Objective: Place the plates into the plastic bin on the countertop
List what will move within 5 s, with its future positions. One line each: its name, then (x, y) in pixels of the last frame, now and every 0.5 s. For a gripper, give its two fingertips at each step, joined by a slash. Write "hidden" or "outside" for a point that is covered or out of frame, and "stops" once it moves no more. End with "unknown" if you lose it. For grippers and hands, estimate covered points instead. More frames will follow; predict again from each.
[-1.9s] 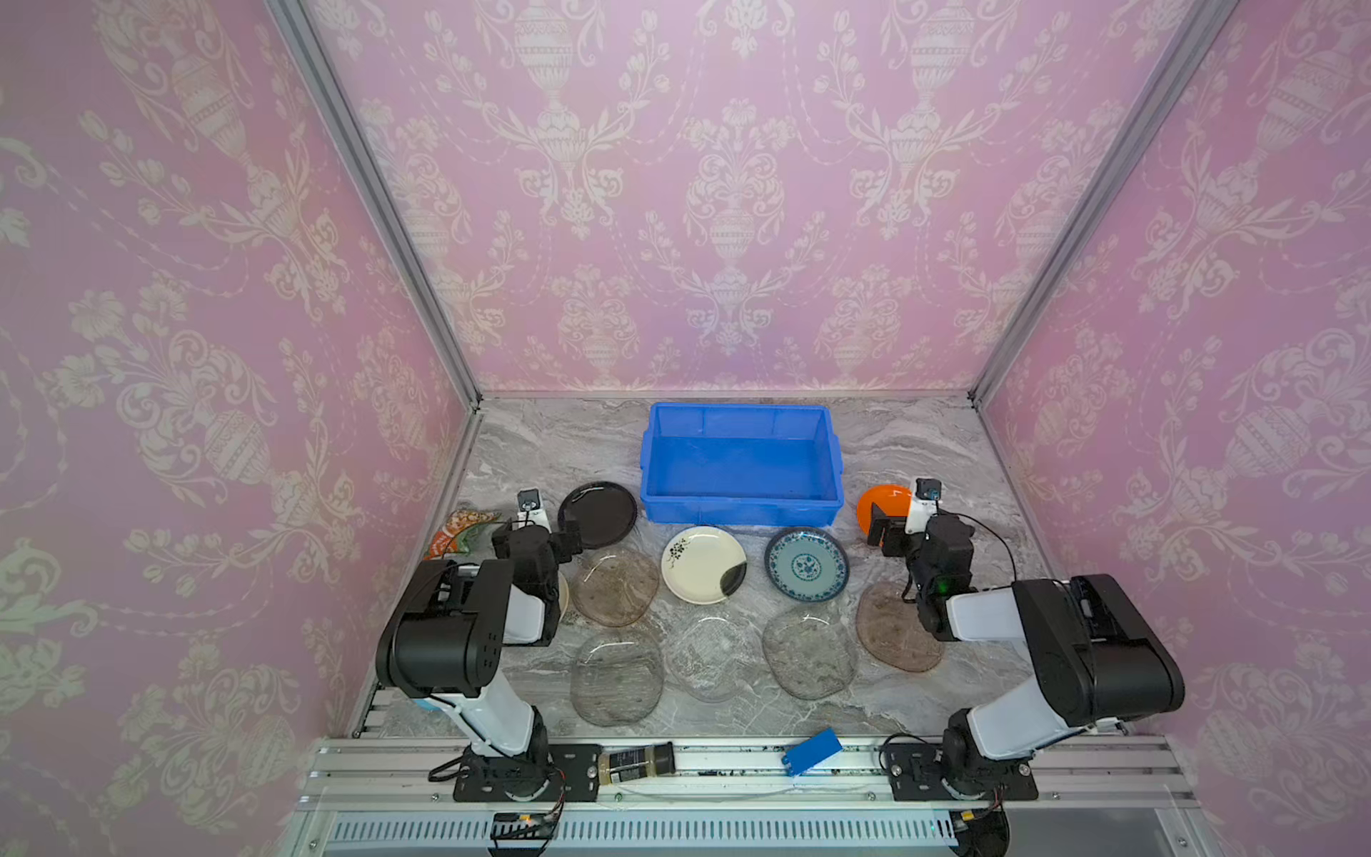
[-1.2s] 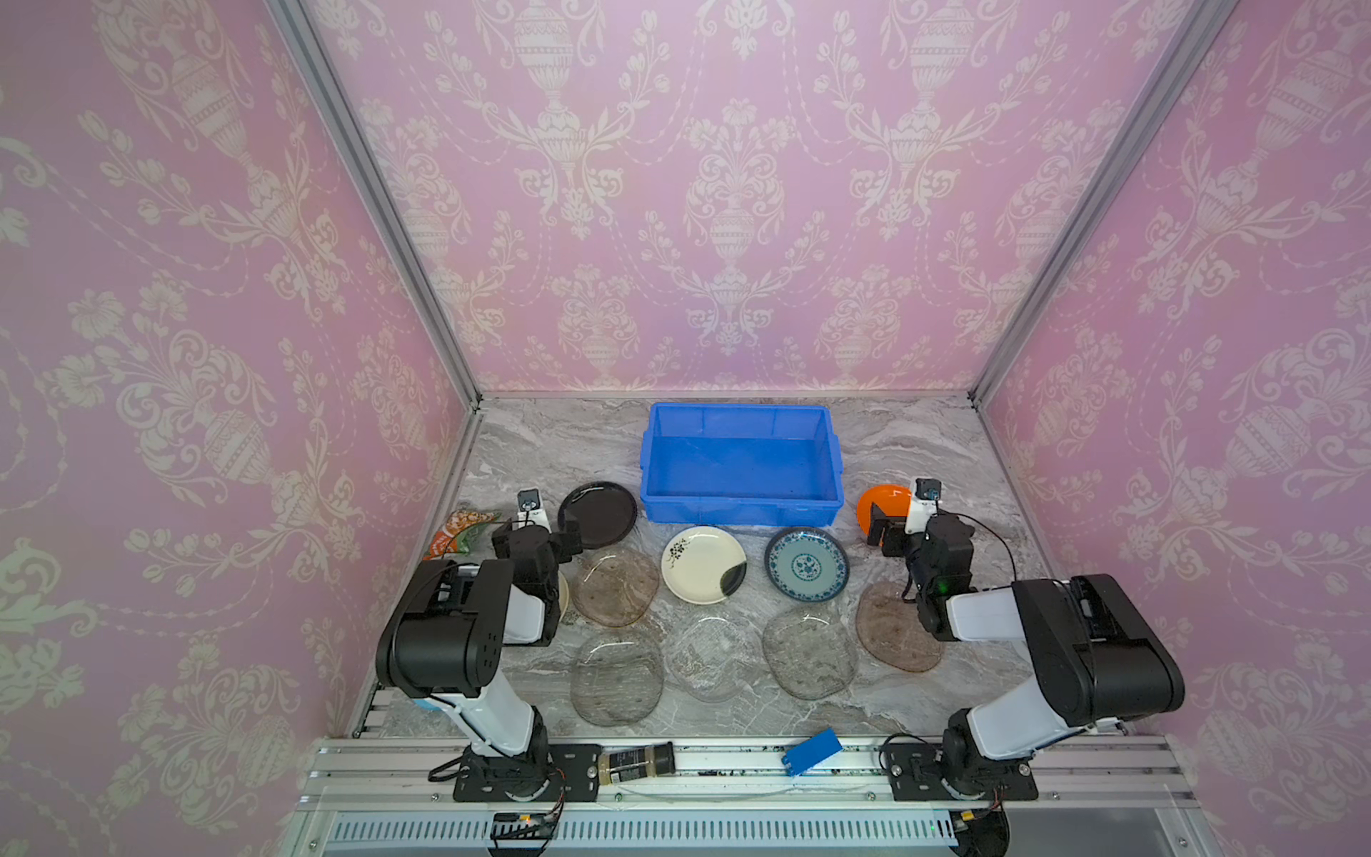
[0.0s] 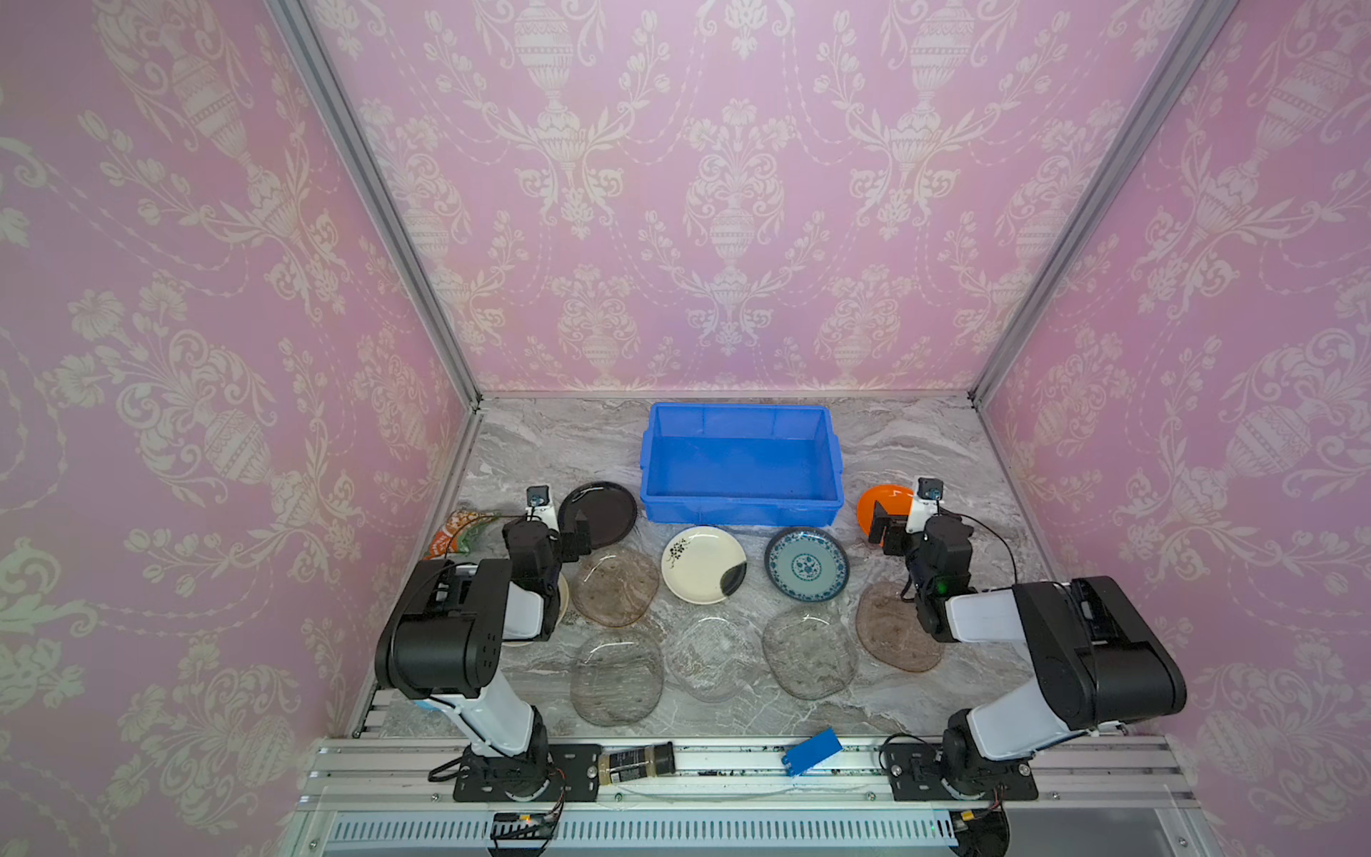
black plate: (598, 514) (598, 514) (598, 514) (598, 514) (598, 514) (598, 514) (598, 514) (598, 514) (602, 513) (605, 503) (582, 465)
robot's left gripper: (529, 517)/(580, 514) (518, 505)/(570, 500) (530, 471)/(581, 464) (546, 437)/(591, 424) (557, 454)/(600, 441) (541, 485)/(578, 461) (548, 514)/(567, 492) (553, 519)/(567, 503) (565, 513)/(575, 503) (573, 509)/(574, 508) (553, 497)/(555, 496)
robot's right gripper: (877, 504)/(930, 507) (876, 508)/(929, 511) (875, 509)/(928, 512) (880, 505)/(932, 509) (911, 423)/(967, 436) (882, 440)/(920, 457) (879, 448)/(916, 465) (875, 448)/(911, 465) (872, 451)/(909, 468) (870, 453)/(908, 471) (858, 445)/(895, 461)

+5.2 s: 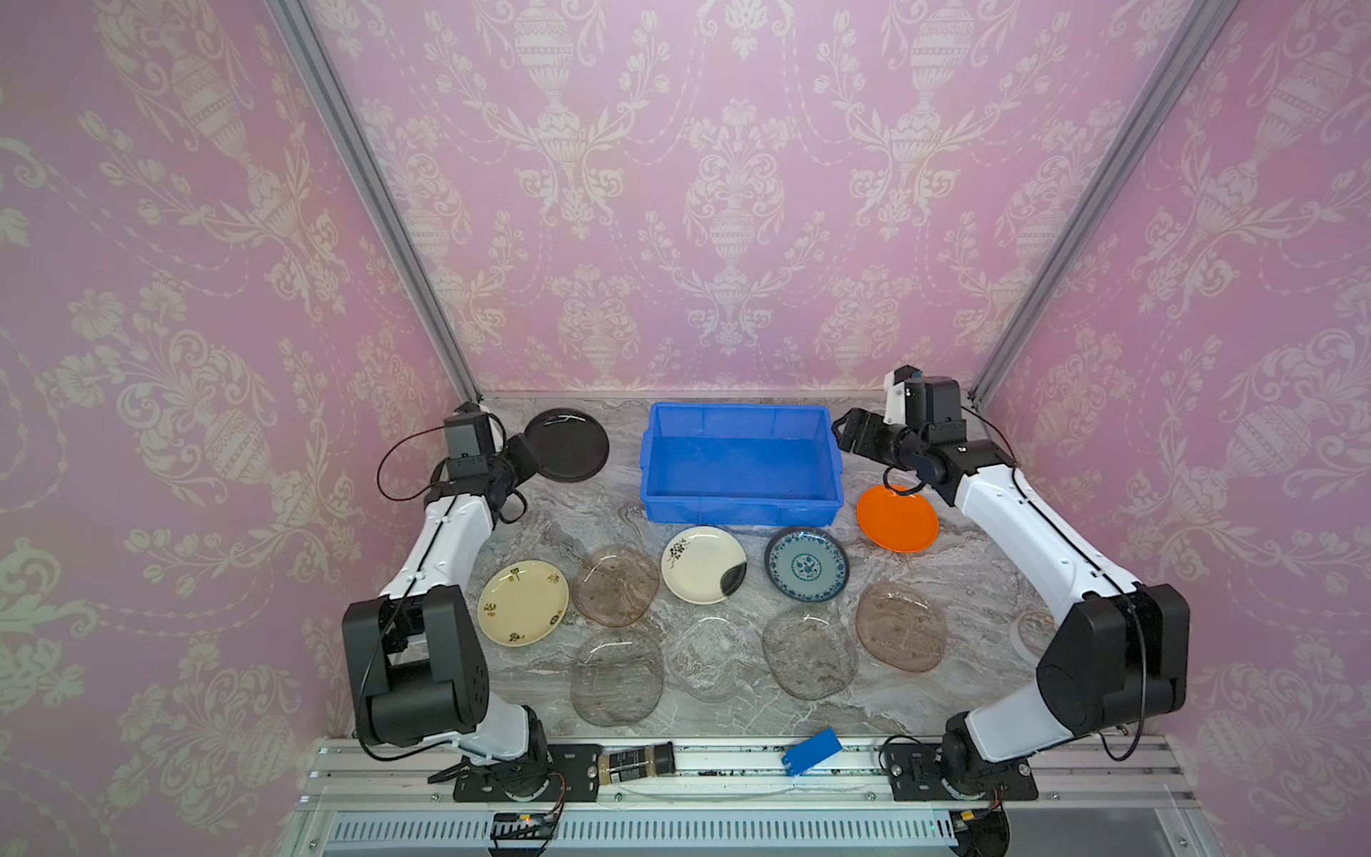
black plate: (566, 443) (661, 418) (694, 435) (700, 437) (702, 435) (703, 436) (705, 453) (694, 465) stops
robot's left gripper: (529, 456)/(531, 455) (641, 429)/(643, 429) (656, 432)/(658, 431) (663, 439)/(665, 438) (658, 443)/(667, 438) (592, 442)/(638, 428) (588, 451)/(635, 438) (592, 458)/(638, 446) (594, 463)/(639, 451) (599, 473)/(641, 461) (632, 496)/(673, 490)
robot's right gripper: (835, 427)/(872, 440) (775, 417)/(791, 427) (757, 441)/(771, 451) (736, 427)/(746, 437) (732, 445)/(733, 446) (735, 439)/(735, 439) (738, 449)/(738, 450) (727, 462)/(728, 462) (720, 450)/(733, 456) (744, 412)/(759, 416) (825, 519)/(841, 522)

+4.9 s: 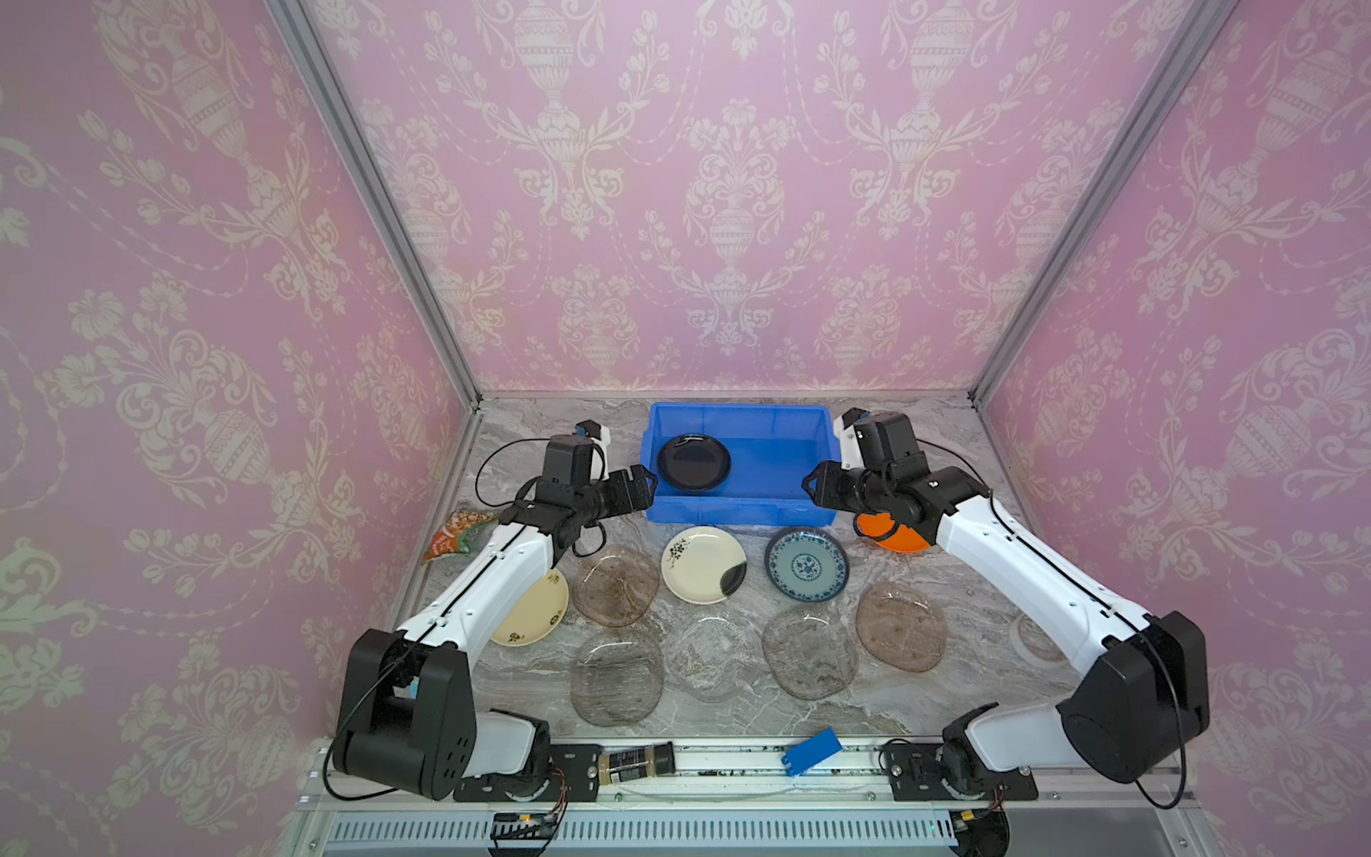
brown translucent plate: (902, 626) (902, 626) (902, 626) (902, 626) (902, 626) (902, 626) (902, 626) (899, 617) (860, 539) (799, 439) (786, 431)
robot's left gripper: (614, 491)/(656, 481) (734, 527)/(771, 537) (801, 549)/(831, 561) (837, 584)/(860, 596) (844, 601)/(863, 611) (853, 606)/(867, 614) (860, 608)/(867, 612) (874, 595)/(875, 595) (836, 524)/(837, 524) (751, 436)/(752, 436) (751, 420)/(752, 420)
robot's right gripper: (803, 481)/(819, 484) (892, 537)/(904, 545) (917, 541)/(927, 552) (922, 550)/(929, 560) (920, 556)/(926, 564) (920, 558)/(925, 566) (919, 557)/(925, 566) (932, 535)/(938, 543) (950, 484)/(961, 496) (873, 496)/(884, 506) (855, 457)/(866, 467)

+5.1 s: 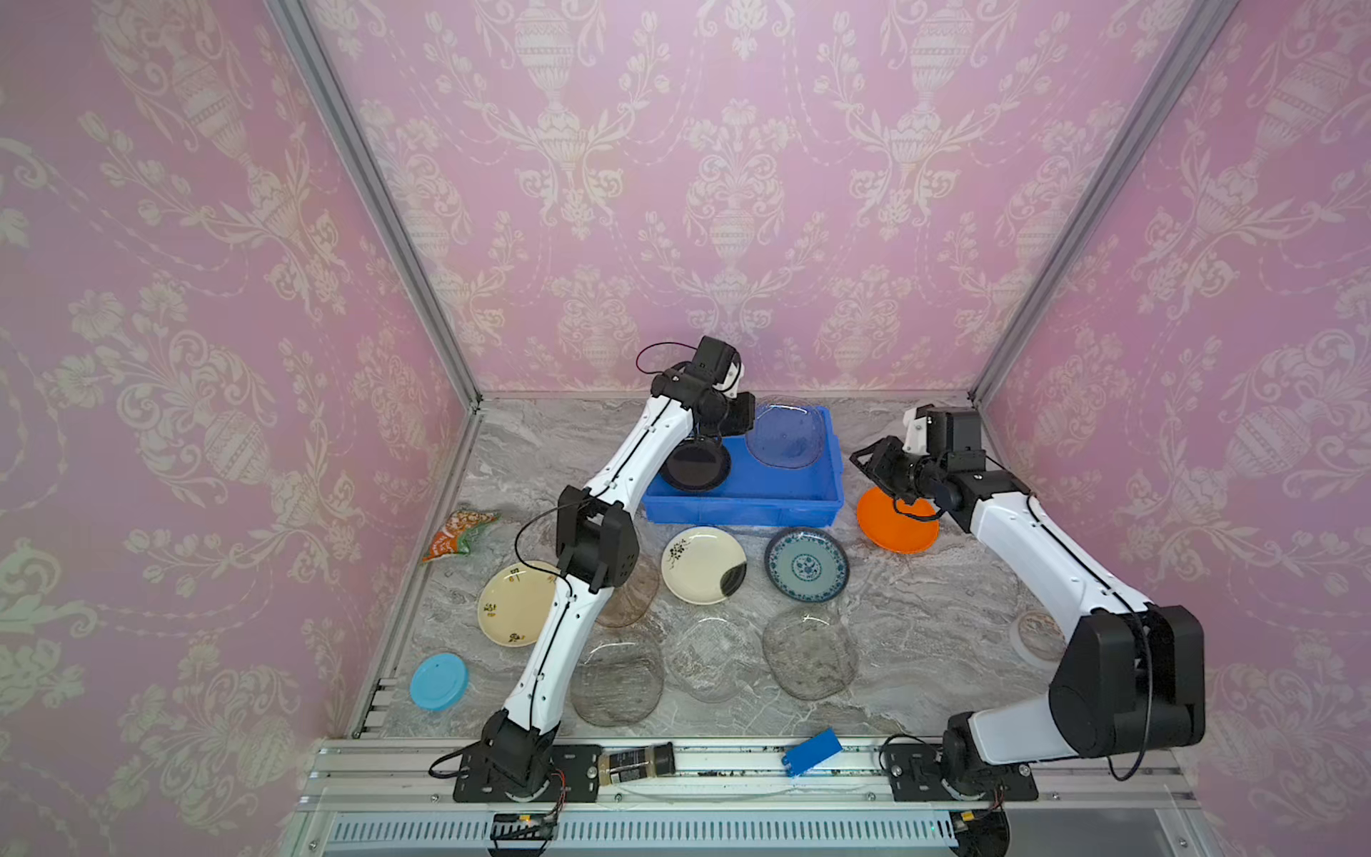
brown translucent plate: (786, 435) (784, 456) (781, 468) stops
orange plate: (898, 518) (898, 518) (898, 518) (898, 518) (898, 518) (898, 518) (898, 518) (897, 518) (897, 515) (908, 508) (906, 414)
robot's left gripper: (749, 424)/(750, 424) (747, 447)/(748, 447) (750, 458)/(752, 458) (744, 465)/(762, 461) (734, 423)/(778, 418) (725, 413)/(768, 409) (706, 450)/(747, 443) (703, 439)/(743, 429) (700, 443)/(739, 433) (696, 444)/(735, 434) (683, 439)/(721, 427)
robot's right gripper: (853, 456)/(864, 466) (855, 453)/(865, 463) (851, 454)/(861, 464) (851, 454)/(860, 464) (893, 483)/(902, 495) (928, 523)/(935, 536) (920, 542)/(925, 554) (914, 541)/(918, 552) (914, 541)/(915, 545) (926, 538)/(927, 539) (937, 443)/(938, 444)

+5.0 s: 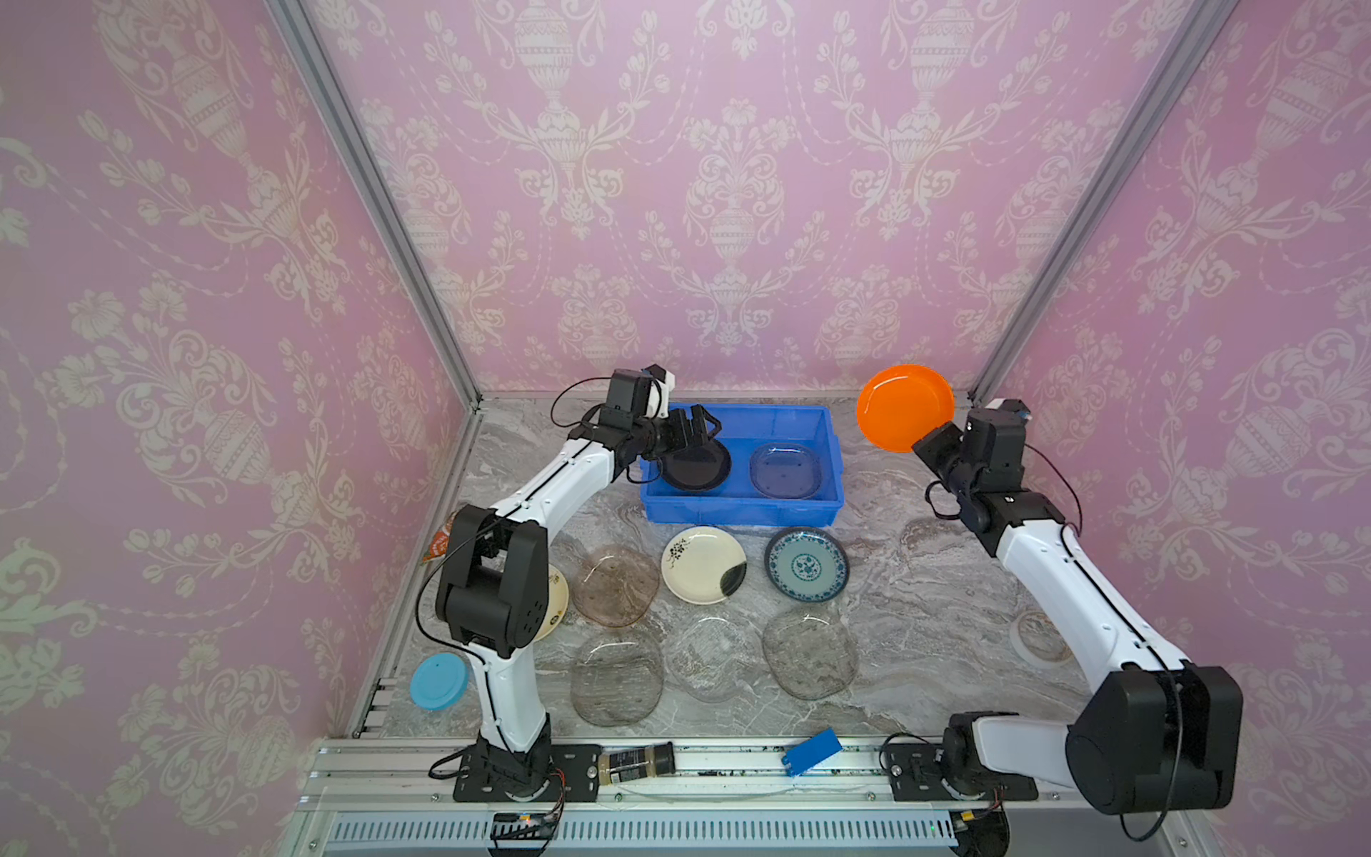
orange plate: (906, 407) (756, 414) (708, 447) (696, 456) stops
robot's left gripper: (681, 438)/(719, 426) (672, 432)/(710, 420) (664, 443)/(702, 430) (664, 444)/(702, 432) (664, 445)/(702, 433) (665, 450)/(703, 437) (666, 454)/(704, 441) (667, 455)/(704, 442) (671, 459)/(708, 446) (687, 472)/(727, 464) (739, 534)/(778, 546)
robot's right gripper: (932, 435)/(933, 436) (788, 423)/(789, 423) (737, 452)/(738, 453) (722, 461)/(727, 465) (718, 453)/(732, 462) (718, 449)/(733, 458) (727, 452)/(744, 459) (721, 460)/(737, 466) (715, 458)/(731, 464) (738, 435)/(757, 440) (802, 514)/(819, 520)

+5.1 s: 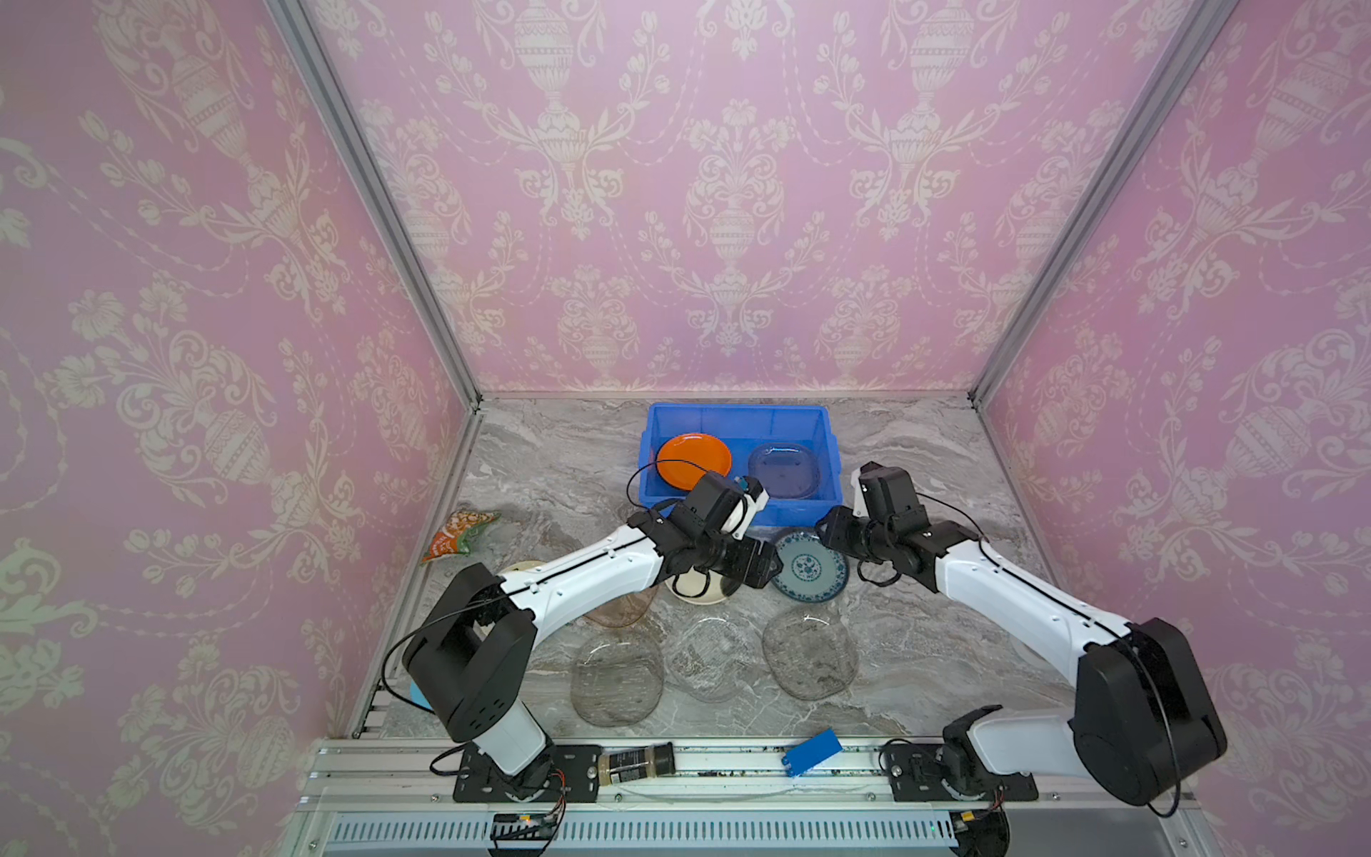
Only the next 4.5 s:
gray translucent plate: (810, 651) (810, 651) (810, 651) (810, 651) (819, 628) (832, 600) (844, 571) (802, 479) (788, 445) (784, 454)
robot's left gripper: (742, 552)/(780, 567) (758, 598)/(784, 617) (761, 610)/(779, 624) (777, 613)/(789, 623) (781, 619)/(788, 624) (794, 613)/(795, 614) (815, 561)/(816, 562) (749, 447)/(750, 447) (747, 439)/(748, 439) (744, 455)/(745, 454)
robot's right gripper: (816, 525)/(834, 531) (846, 528)/(862, 536) (846, 540)/(861, 549) (847, 545)/(863, 554) (848, 546)/(862, 555) (852, 541)/(867, 550) (879, 507)/(896, 516) (864, 471)/(879, 480) (847, 457)/(860, 467) (839, 464)/(852, 473)

